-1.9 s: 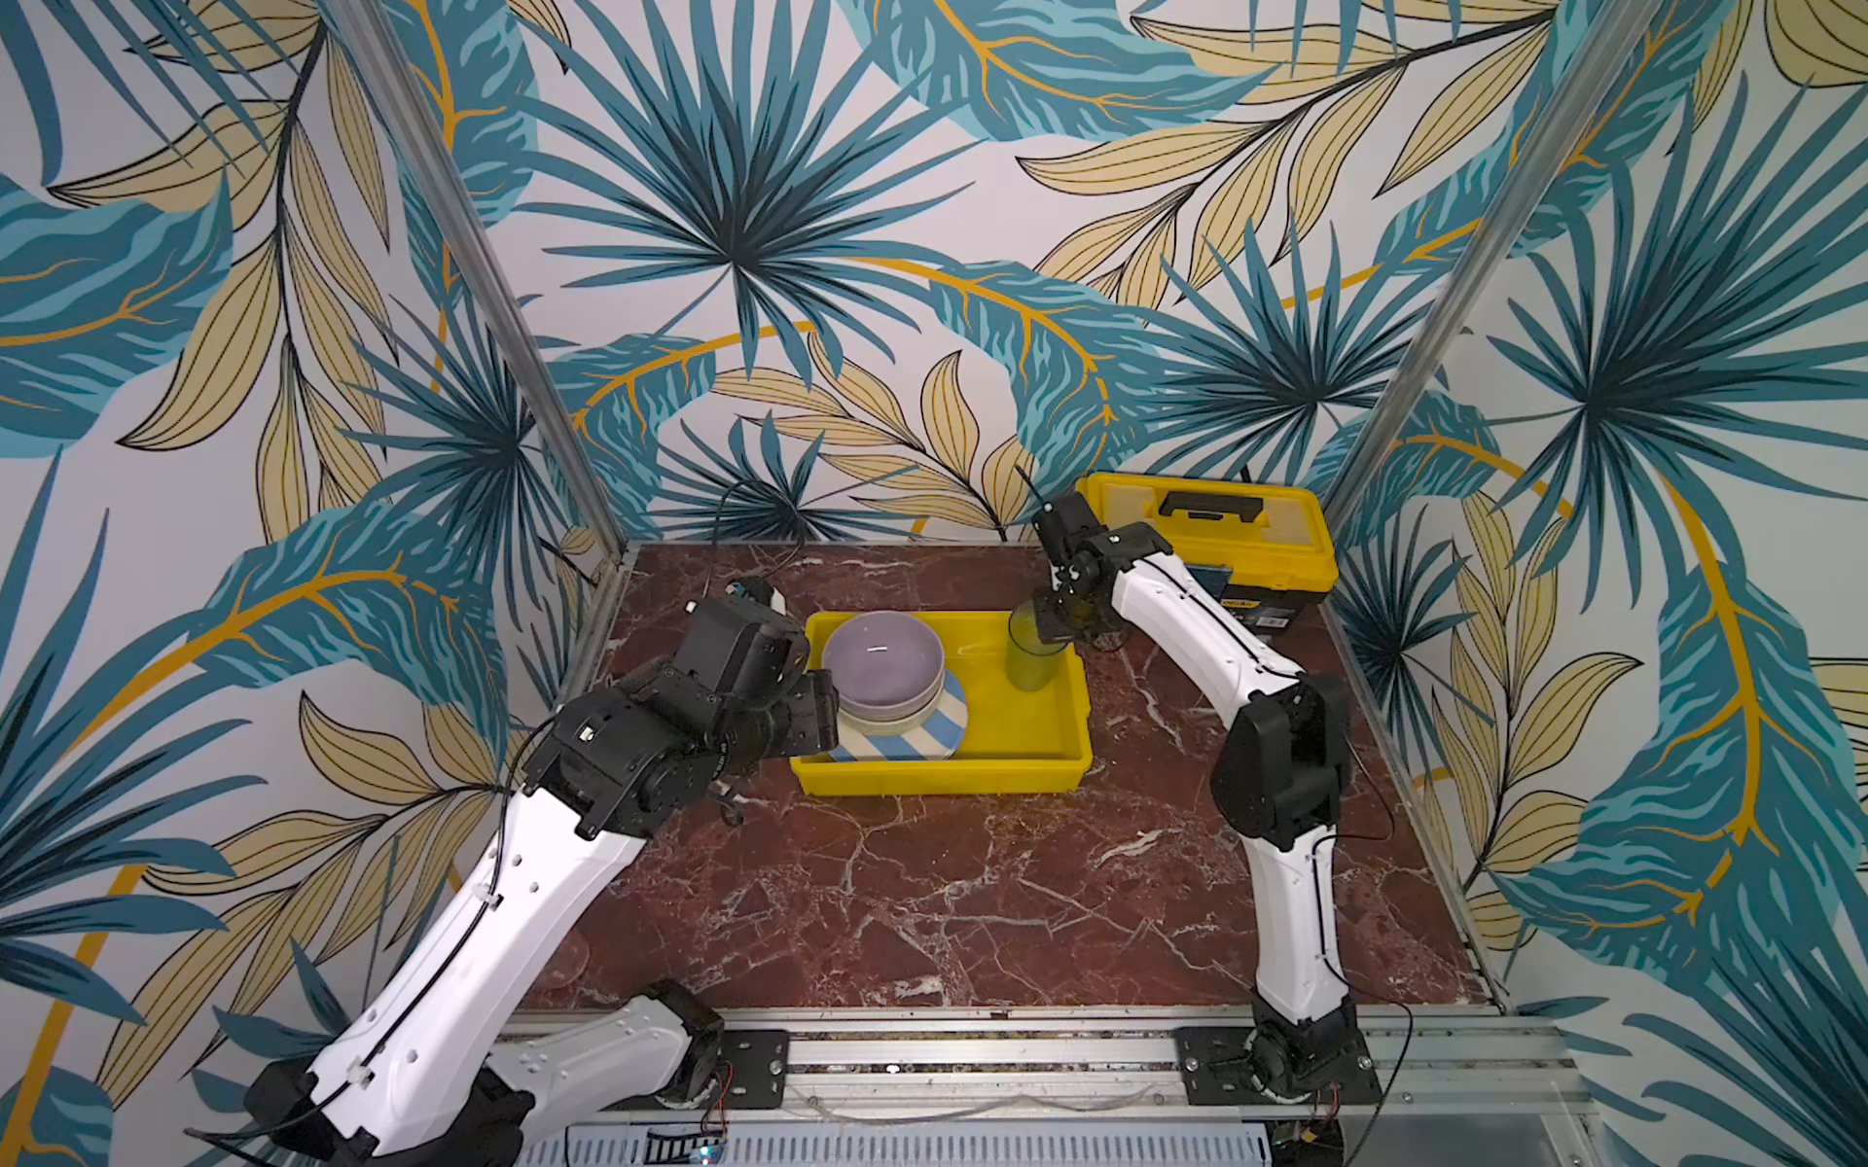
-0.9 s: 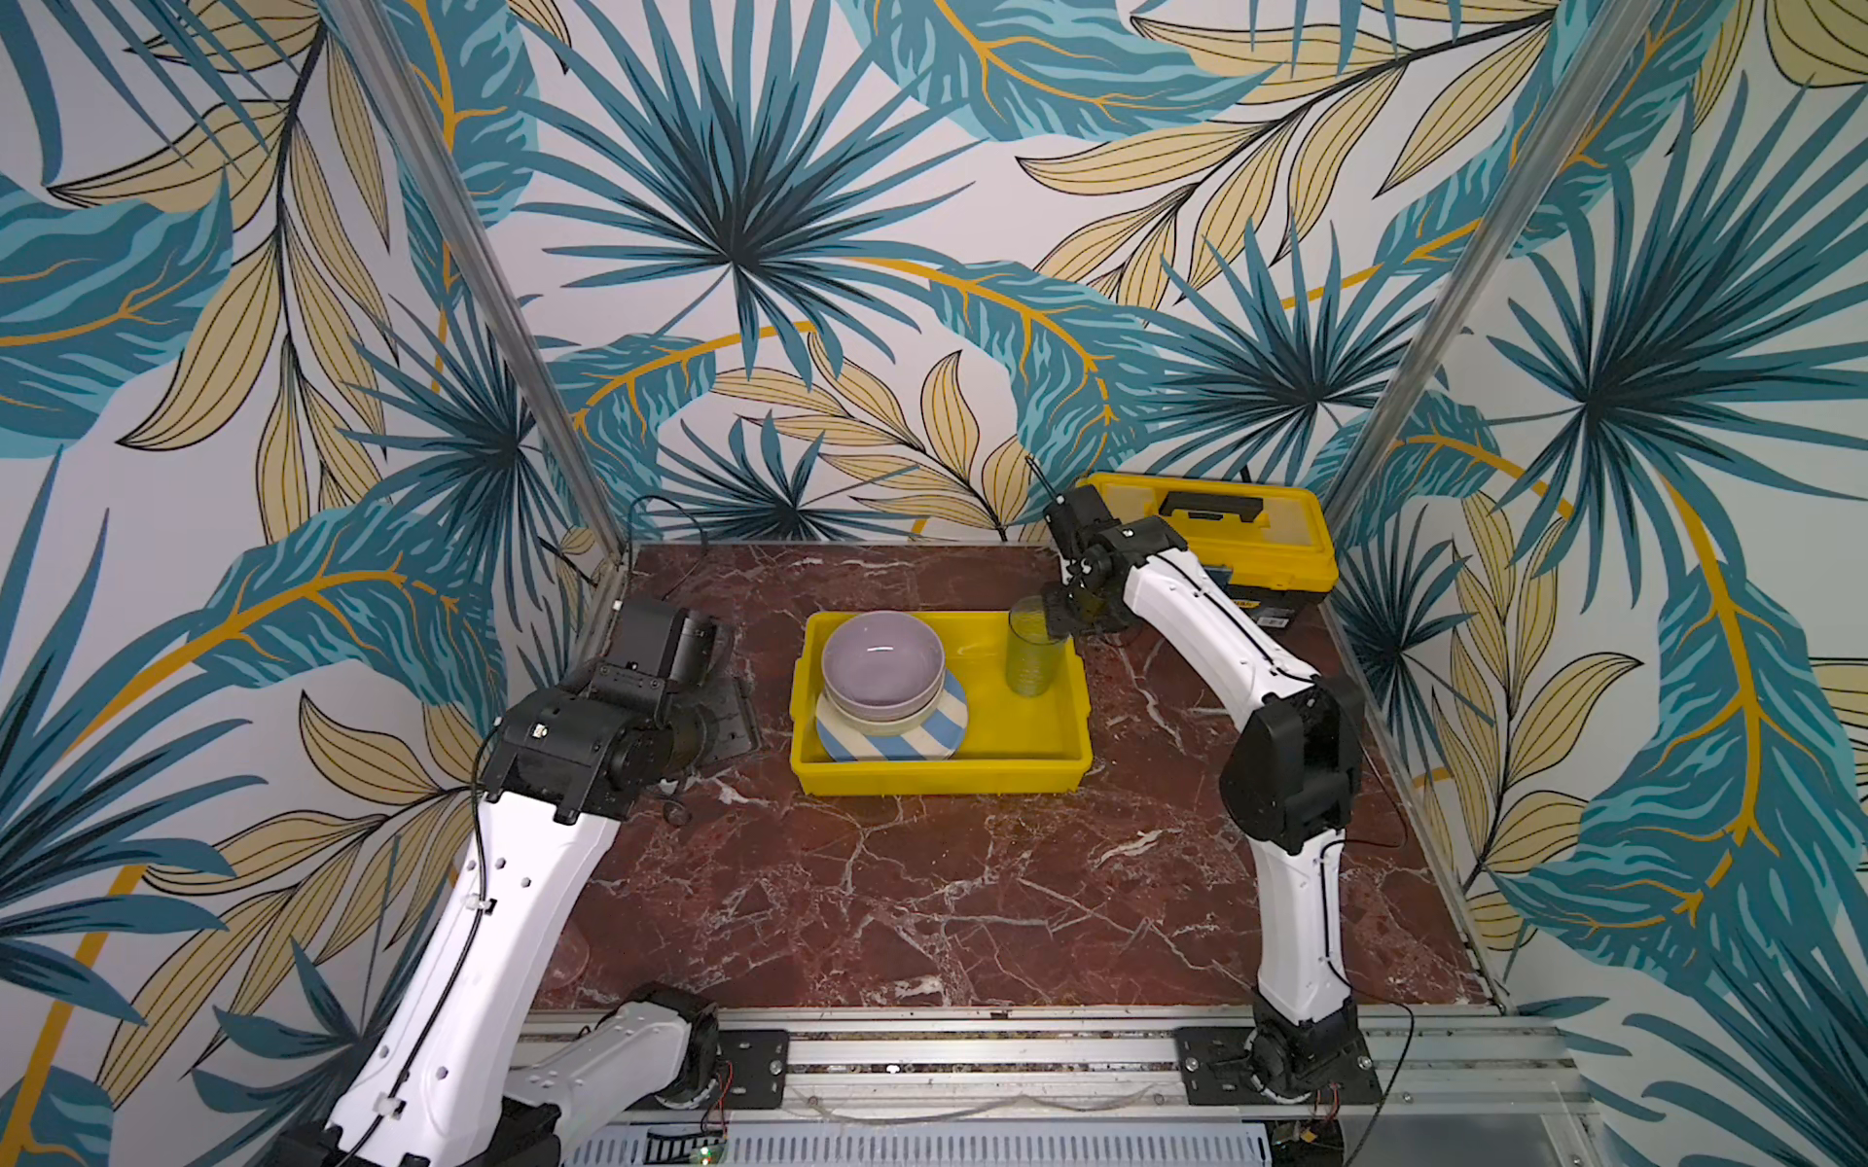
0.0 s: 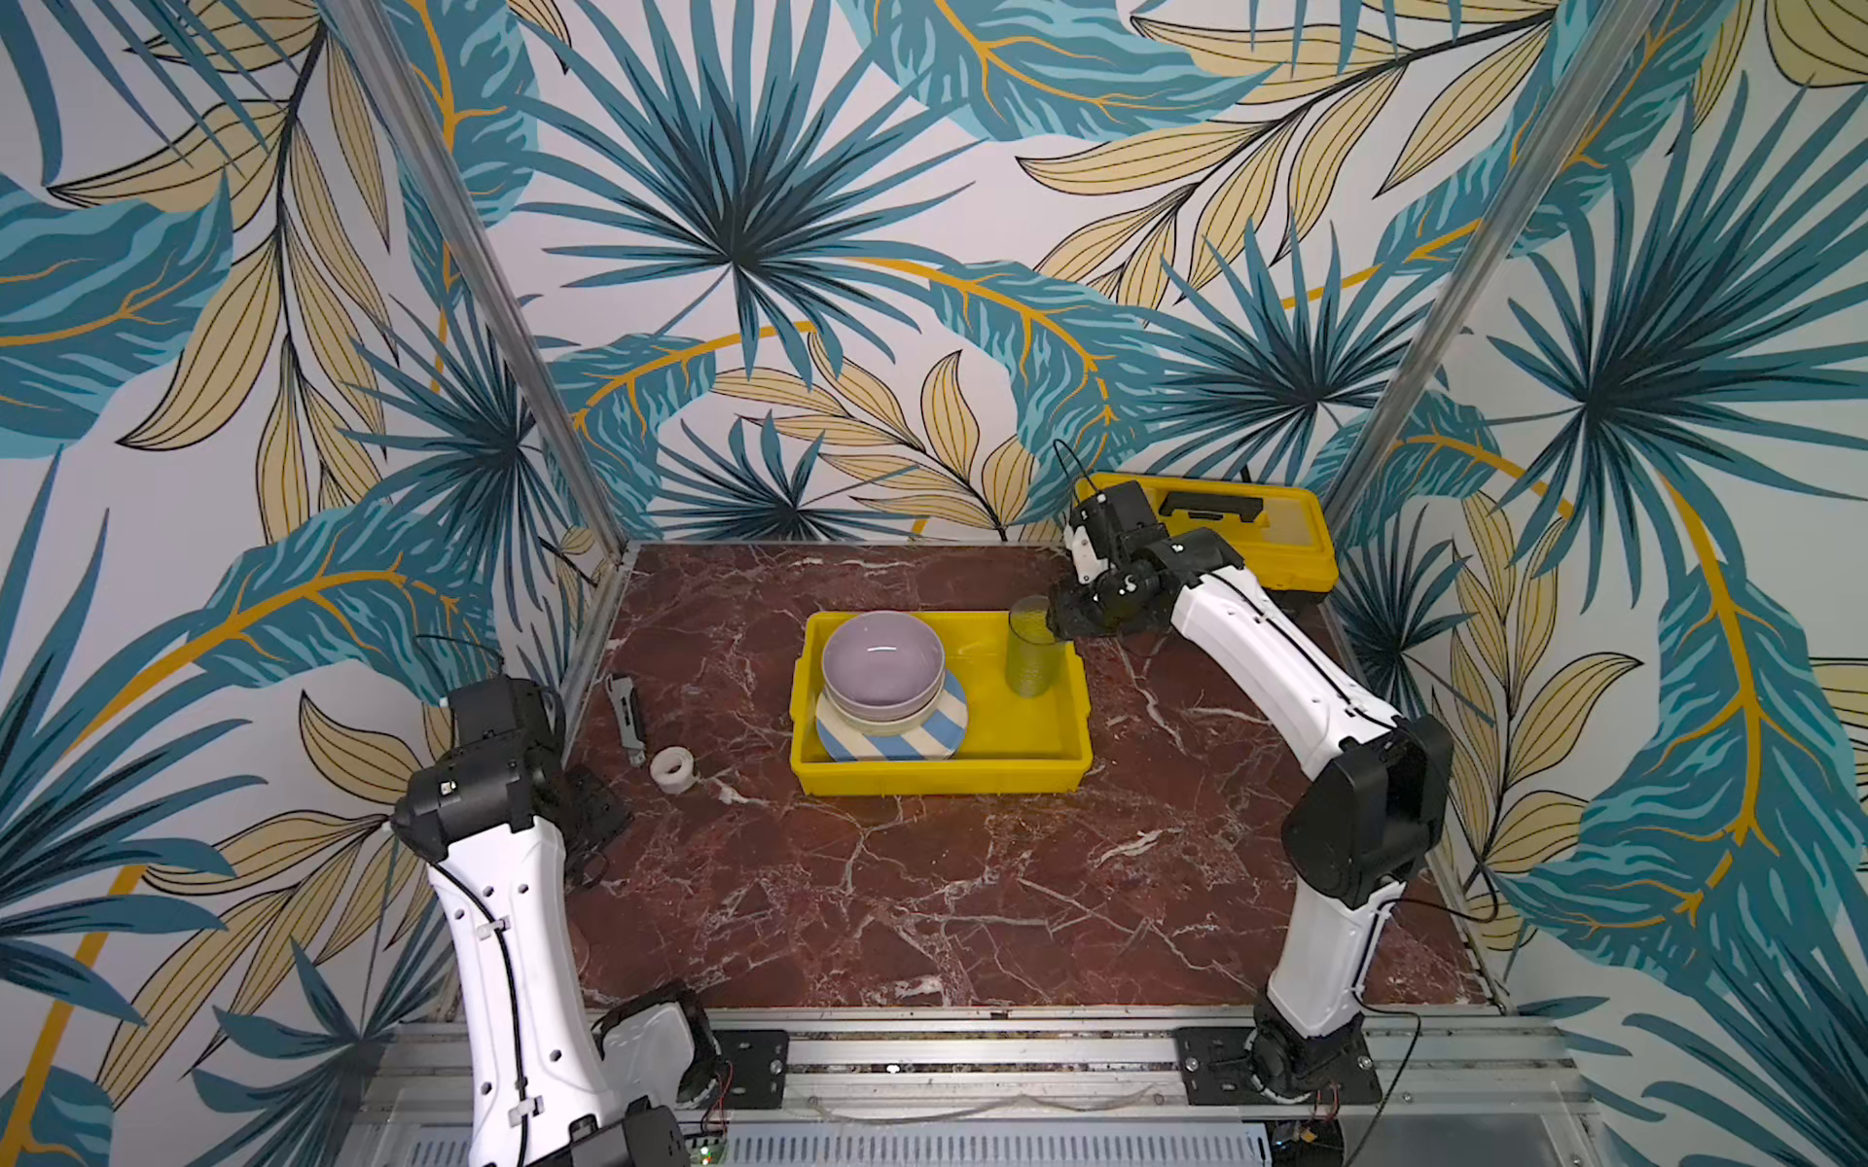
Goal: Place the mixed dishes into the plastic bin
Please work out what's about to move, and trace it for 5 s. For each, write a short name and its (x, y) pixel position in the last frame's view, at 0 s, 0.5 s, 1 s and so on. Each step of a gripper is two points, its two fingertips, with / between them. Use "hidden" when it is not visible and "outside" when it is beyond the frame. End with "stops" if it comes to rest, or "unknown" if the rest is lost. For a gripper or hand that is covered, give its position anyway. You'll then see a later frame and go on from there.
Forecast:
translucent pink cup: hidden hidden hidden hidden hidden hidden (762, 820) (843, 817) (877, 812) stops
robot's left gripper: (565, 867)/(609, 826) (551, 908)/(584, 870) (531, 907)/(560, 867) (546, 895)/(568, 862) (574, 881)/(578, 876) (609, 848)/(612, 845) (764, 789)/(767, 788) (883, 793)/(886, 793) (882, 803)/(904, 804) (872, 765)/(907, 762) (808, 802)/(840, 795)
robot's right gripper: (1050, 622)/(1091, 619) (1039, 629)/(1079, 626) (1034, 629)/(1073, 626) (1032, 630)/(1071, 627) (1034, 630)/(1073, 626) (1034, 629)/(1072, 625) (1033, 628)/(1072, 626) (1040, 638)/(1079, 639) (1050, 636)/(1090, 637) (1053, 634)/(1093, 635) (993, 691)/(1034, 680)

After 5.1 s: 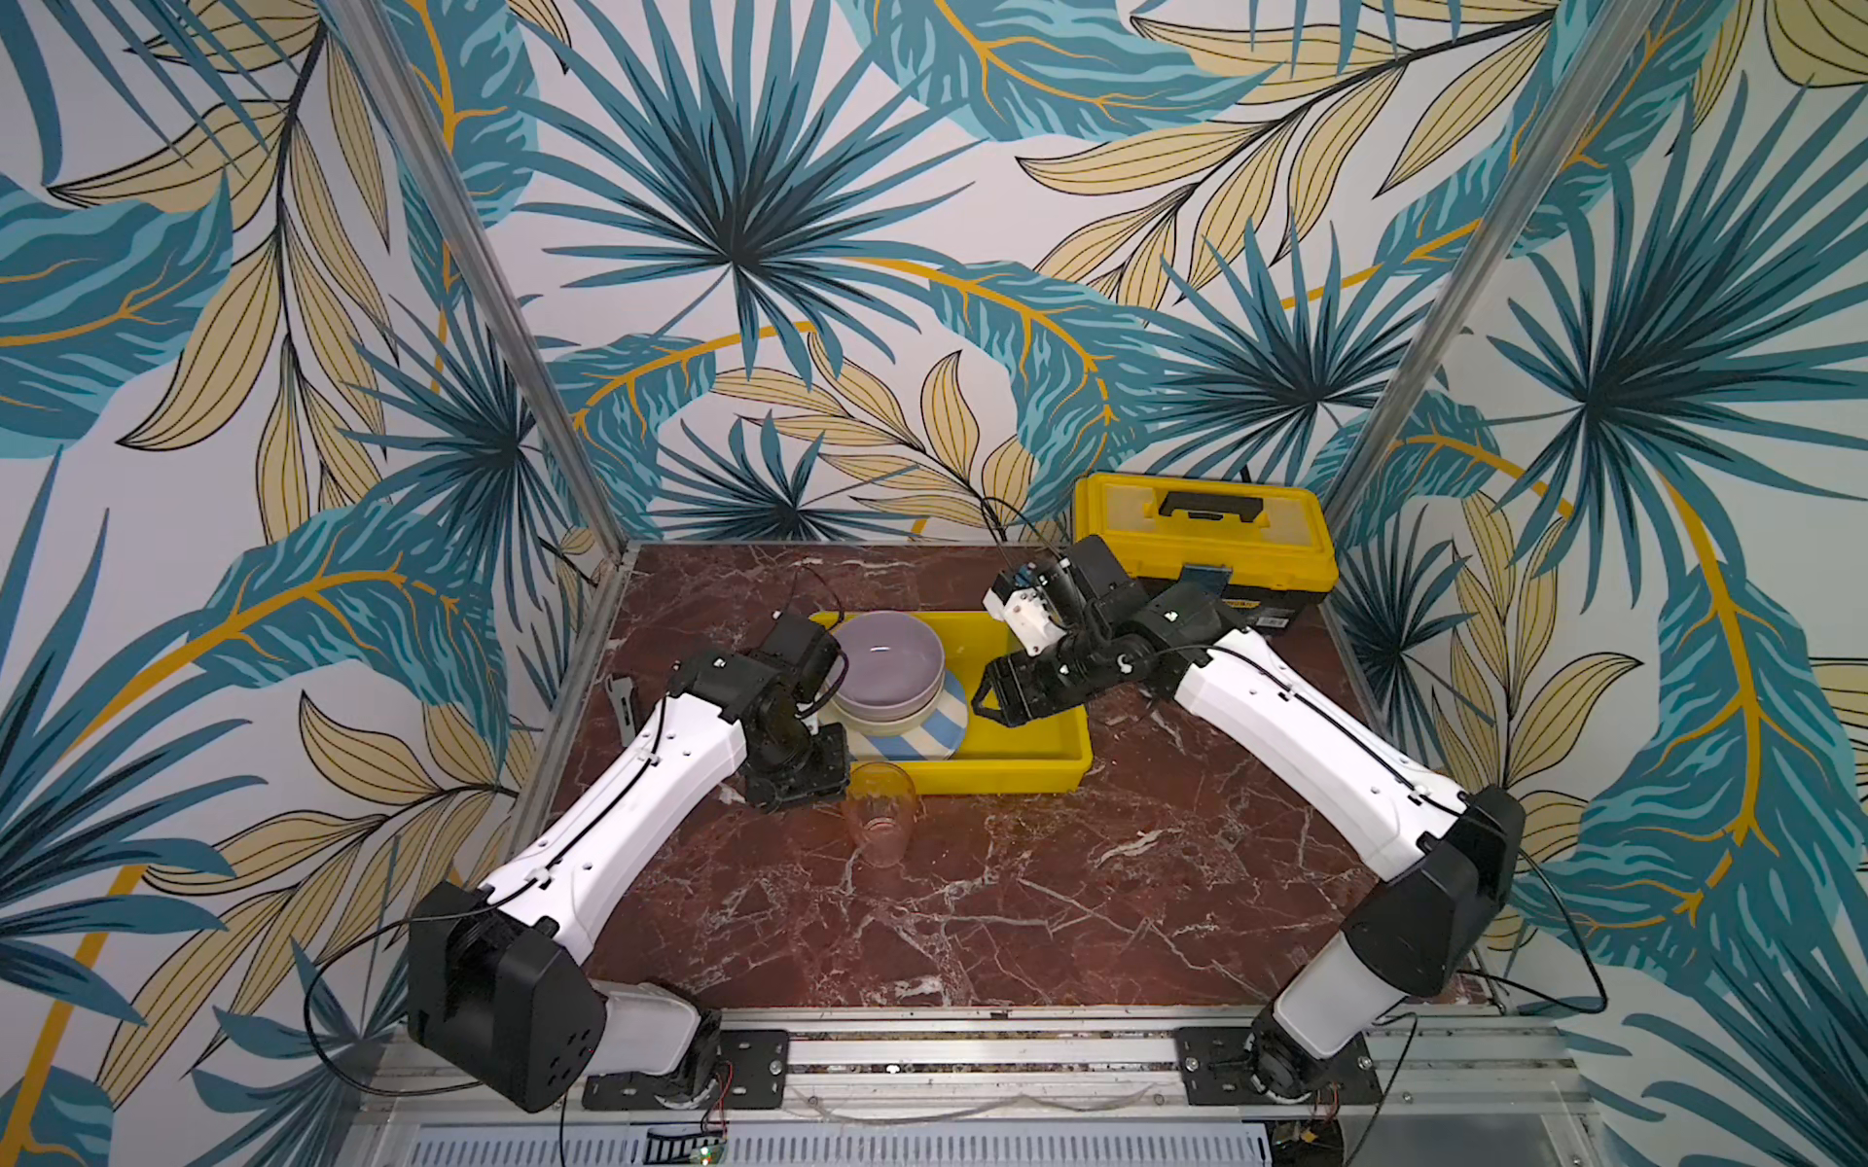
translucent pink cup: (882, 811) (886, 808) (950, 753) (976, 631) (986, 598) (992, 596) (994, 605) (1000, 626) (1029, 687) (1051, 712) (1051, 716)
robot's left gripper: (815, 802)/(844, 796) (849, 802)/(855, 800) (905, 746)/(907, 745) (928, 638)/(931, 638) (935, 603)/(938, 603) (943, 602)/(946, 602) (928, 643)/(955, 640) (811, 671)/(881, 658) (741, 670)/(815, 650) (734, 668)/(810, 649) (726, 672)/(803, 654)
robot's right gripper: (977, 706)/(1017, 693) (973, 706)/(1014, 697) (993, 680)/(1035, 668) (1019, 609)/(1062, 597) (990, 602)/(1032, 591) (994, 592)/(1014, 588) (997, 611)/(1001, 611) (1045, 608)/(1048, 608) (1065, 670)/(1069, 669) (1079, 698)/(1082, 697) (1078, 707)/(1081, 706)

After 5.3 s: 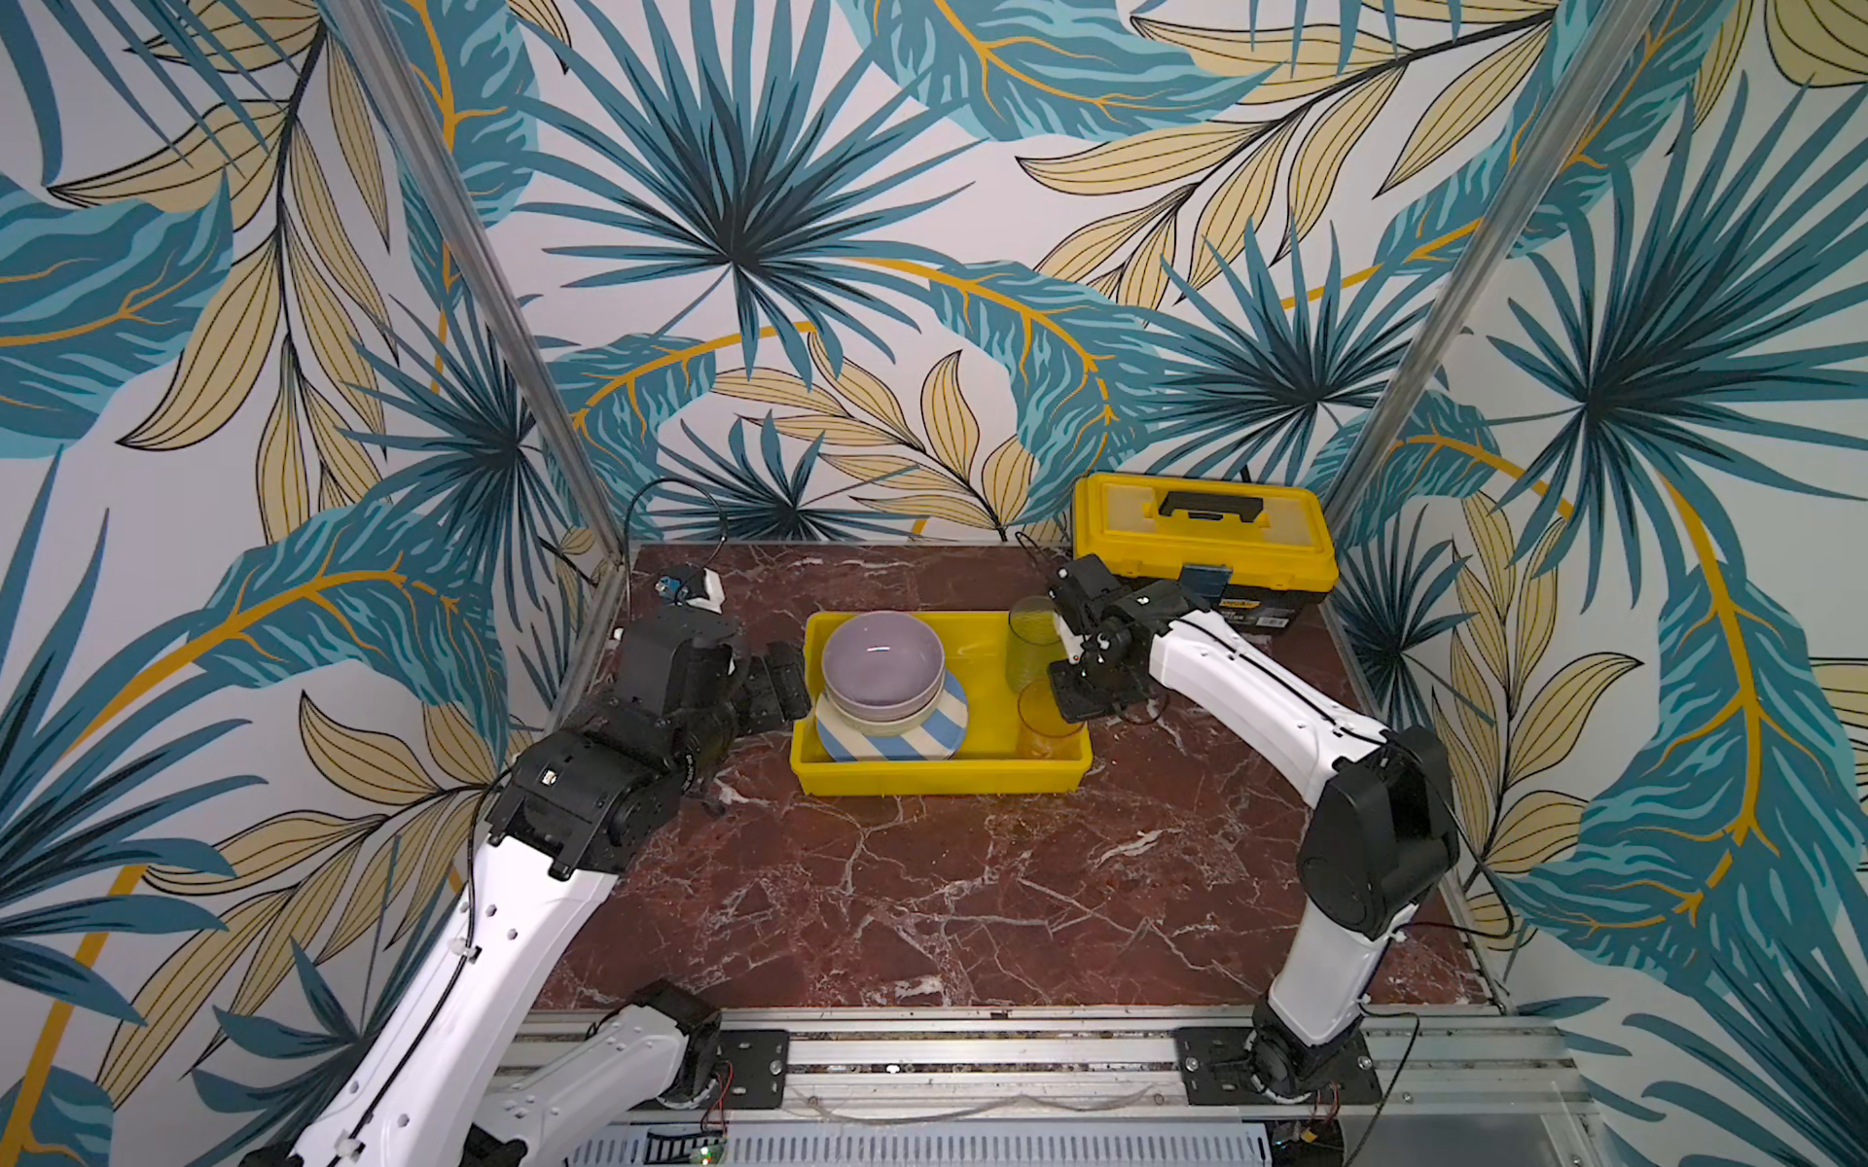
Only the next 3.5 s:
robot's left gripper: (720, 673)/(798, 655) (700, 687)/(785, 665) (666, 691)/(753, 669) (654, 706)/(735, 690) (655, 709)/(731, 692) (674, 702)/(747, 691) stops
robot's right gripper: (1076, 708)/(1084, 706) (1072, 711)/(1096, 705) (1084, 654)/(1132, 644) (1162, 641)/(1246, 643) (1241, 688)/(1321, 714) (1247, 692)/(1321, 722) (1231, 684)/(1305, 709) (1204, 696)/(1277, 712)

